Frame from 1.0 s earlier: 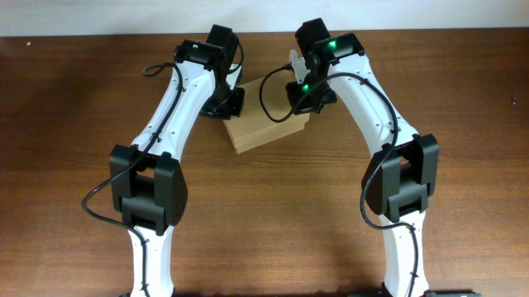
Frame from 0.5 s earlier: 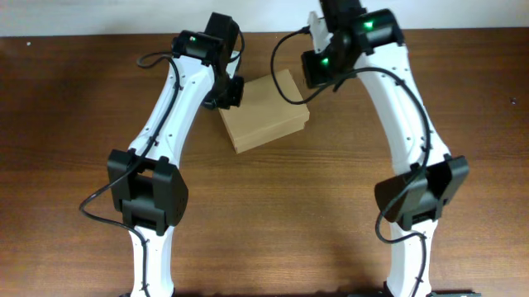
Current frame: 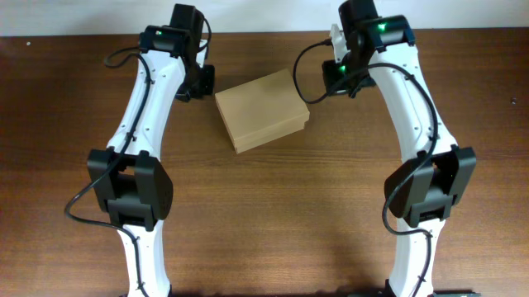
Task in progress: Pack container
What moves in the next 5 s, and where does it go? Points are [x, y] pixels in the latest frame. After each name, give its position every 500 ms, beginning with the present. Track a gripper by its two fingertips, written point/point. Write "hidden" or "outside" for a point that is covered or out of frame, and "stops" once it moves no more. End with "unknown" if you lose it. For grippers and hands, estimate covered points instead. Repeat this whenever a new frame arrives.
tan cardboard box: [263, 111] [258, 113] [254, 115] stops
robot's left gripper: [197, 93]/[201, 93] [202, 99]/[206, 99] [204, 99]/[207, 99] [204, 96]/[208, 97] [166, 56]/[170, 56] [83, 26]/[100, 25] [2, 10]/[80, 1] [5, 15]/[82, 6] stops
robot's right gripper: [334, 91]/[334, 91] [324, 113]/[324, 113] [299, 116]/[299, 116] [298, 121]/[298, 121] [358, 69]/[358, 69] [435, 23]/[435, 23] [469, 23]/outside [452, 40]/outside [441, 65]/[513, 58] [449, 53]/[524, 45] [423, 130]/[488, 123]

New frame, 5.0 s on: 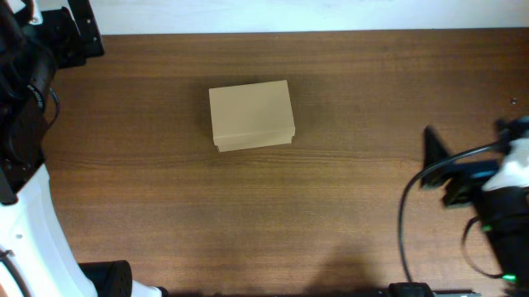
robot's left gripper: [5, 15]/[82, 6] [5, 15]/[82, 7] [5, 15]/[82, 7] [5, 15]/[82, 7] [5, 15]/[82, 7] outside/[76, 23] [55, 125]/[120, 115] [104, 185]/[154, 175] [117, 191]/[163, 182] stops
robot's right gripper: [423, 130]/[488, 123] [378, 181]/[425, 175] [366, 189]/[409, 184] stops

